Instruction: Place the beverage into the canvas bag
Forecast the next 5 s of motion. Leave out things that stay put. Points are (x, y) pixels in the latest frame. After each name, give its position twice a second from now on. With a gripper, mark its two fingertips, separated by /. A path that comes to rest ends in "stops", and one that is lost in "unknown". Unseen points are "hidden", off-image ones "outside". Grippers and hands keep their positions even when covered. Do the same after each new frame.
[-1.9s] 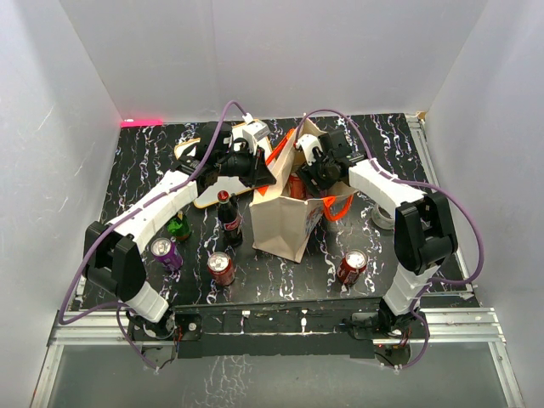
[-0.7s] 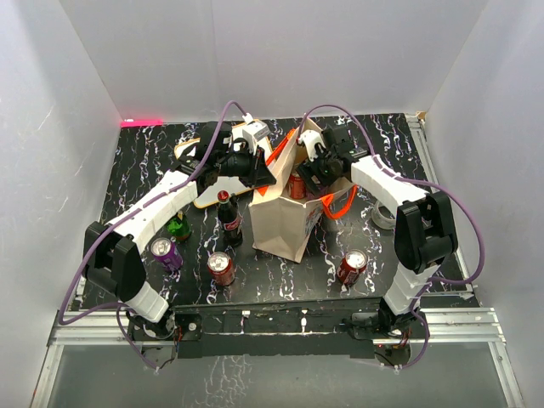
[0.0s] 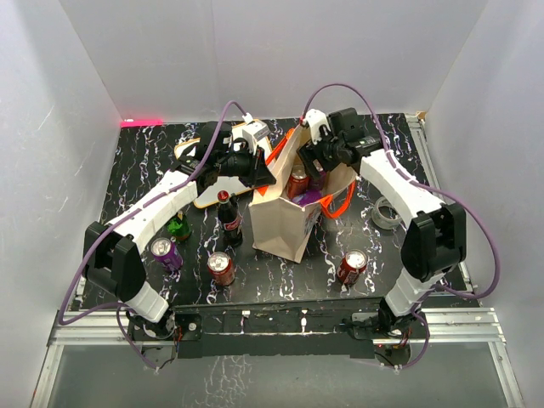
red cola can: (351, 267) (351, 267) (351, 267) (351, 267) (351, 267) (351, 267) (350, 267) (351, 259) (374, 222) (376, 197) (372, 187)
robot's left gripper: (276, 181)/(277, 182) (275, 181)/(276, 181) (275, 180)/(276, 181) (275, 180)/(276, 181) (275, 180)/(276, 180) (274, 180)/(275, 180) (274, 180)/(275, 180) (273, 179)/(276, 181) (269, 154)/(286, 170) (260, 156)/(276, 176) (291, 132)/(301, 157)
robot's right gripper: (307, 172)/(326, 156) (309, 159)/(330, 142) (313, 168)/(332, 148) (333, 225)/(345, 198) (346, 261)/(356, 234) (351, 276)/(359, 248) (349, 276)/(354, 253) (350, 269)/(356, 248) (369, 223)/(388, 210) (369, 196)/(389, 187) (367, 191)/(386, 180)

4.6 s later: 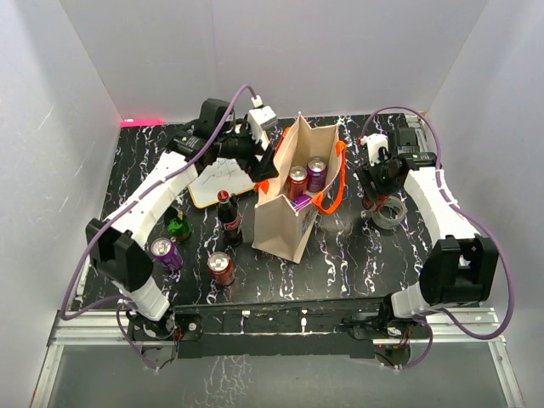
red cola can: (374, 193) (371, 187) (371, 192) (372, 197) (371, 202) (366, 217) (357, 231) (354, 231) stops
robot's left gripper: (265, 154)/(279, 174) (305, 133)/(313, 160) (308, 178)/(309, 203) (302, 191)/(299, 220) (310, 194)/(305, 222) (316, 205)/(311, 230) (314, 210)/(307, 233) (318, 193)/(311, 220) (312, 169)/(311, 197) (307, 121)/(318, 145) (281, 134)/(296, 150)
robot's right gripper: (368, 197)/(388, 188) (367, 190)/(387, 179) (367, 195)/(386, 185) (368, 200)/(387, 191) (366, 207)/(386, 199) (362, 215)/(381, 207) (351, 233)/(367, 221) (347, 234)/(361, 220) (343, 230)/(360, 211) (339, 164)/(361, 148) (312, 167)/(322, 156)

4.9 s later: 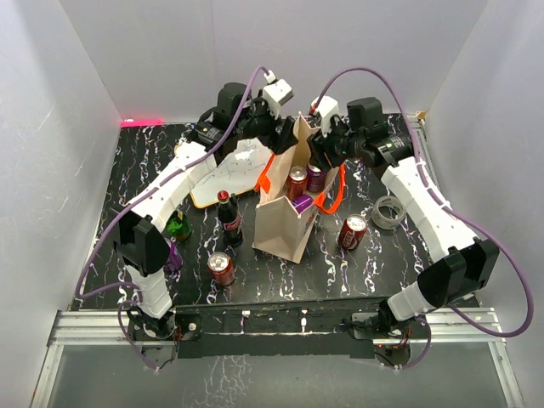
robot's left gripper: (283, 125)/(299, 141) (278, 159)/(288, 169) (279, 162)/(287, 171) (279, 160)/(286, 167) (277, 159)/(283, 165) (275, 158)/(281, 163) (275, 158)/(281, 163) (275, 155)/(281, 161) (276, 156)/(281, 160) (277, 160)/(278, 160) (274, 161)/(275, 162)
robot's right gripper: (311, 161)/(322, 149) (325, 199)/(332, 189) (323, 211)/(331, 199) (303, 208)/(315, 190) (300, 221)/(313, 200) (298, 228)/(310, 209) (301, 220)/(303, 217) (294, 194)/(295, 193) (294, 190)/(302, 178) (302, 212)/(301, 189) (305, 222)/(298, 199)

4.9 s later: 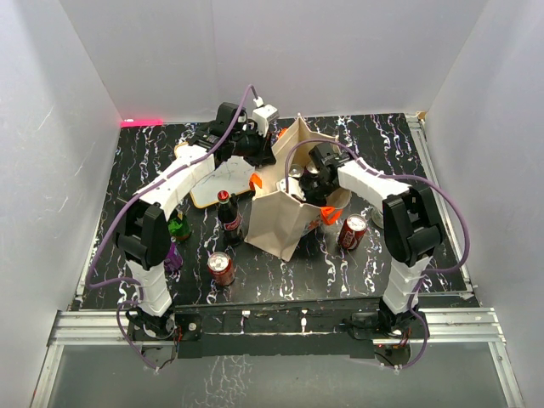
robot's left gripper: (274, 161)/(275, 162) (273, 162)/(274, 162) (273, 162)/(274, 163) (272, 161)/(273, 162) (272, 161)/(272, 161) (272, 161)/(273, 161) (272, 161)/(273, 162) (272, 169)/(273, 169) (272, 173)/(273, 174) (277, 159)/(281, 165) (280, 142)/(286, 160)
robot's right gripper: (305, 223)/(298, 200) (304, 222)/(296, 199) (301, 222)/(296, 207) (298, 214)/(298, 212) (289, 185)/(289, 184) (296, 171)/(297, 164) (305, 211)/(310, 190) (307, 226)/(316, 203) (306, 217)/(319, 197) stops

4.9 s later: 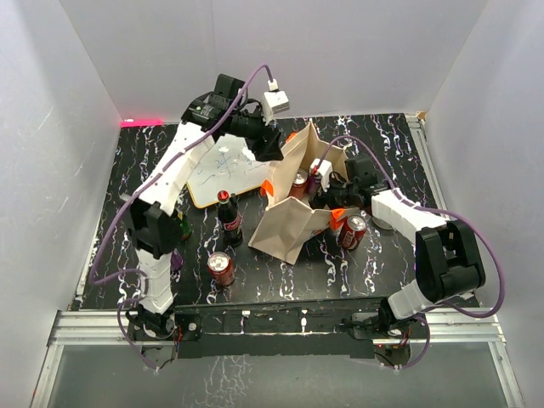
robot's left gripper: (277, 142)/(284, 158) (289, 178)/(287, 200) (285, 215)/(282, 224) (282, 240)/(279, 244) (283, 237)/(281, 241) (277, 241)/(275, 245) (277, 245)/(275, 248) (276, 240)/(274, 244) (277, 234)/(275, 238) (279, 230)/(277, 234) (278, 228)/(276, 232)
robot's right gripper: (308, 218)/(320, 199) (304, 212)/(317, 196) (302, 210)/(315, 195) (300, 210)/(315, 198) (300, 199)/(313, 189) (304, 209)/(317, 197) (307, 214)/(319, 200) (305, 212)/(317, 201) (306, 192)/(319, 182) (300, 188)/(314, 180) (295, 183)/(310, 175)

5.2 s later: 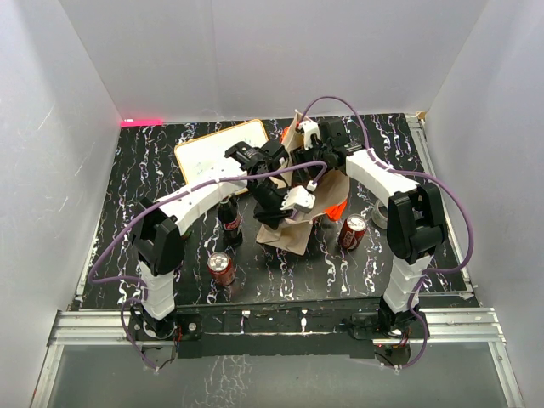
robot's left gripper: (278, 225)/(276, 229) (278, 220)/(276, 225) (278, 209)/(277, 219) (282, 196)/(281, 209) (279, 196)/(279, 213) (278, 195)/(279, 212) (275, 198)/(276, 216) (272, 200)/(273, 218) (273, 201)/(274, 219) (273, 207)/(273, 223) (272, 209)/(272, 225)
robot's right gripper: (293, 180)/(308, 172) (288, 176)/(303, 169) (284, 173)/(305, 163) (287, 179)/(308, 167) (289, 196)/(309, 186) (281, 204)/(301, 197) (275, 208)/(296, 201) (268, 207)/(291, 201) (274, 209)/(296, 204) (282, 210)/(304, 206) (277, 220)/(299, 215)

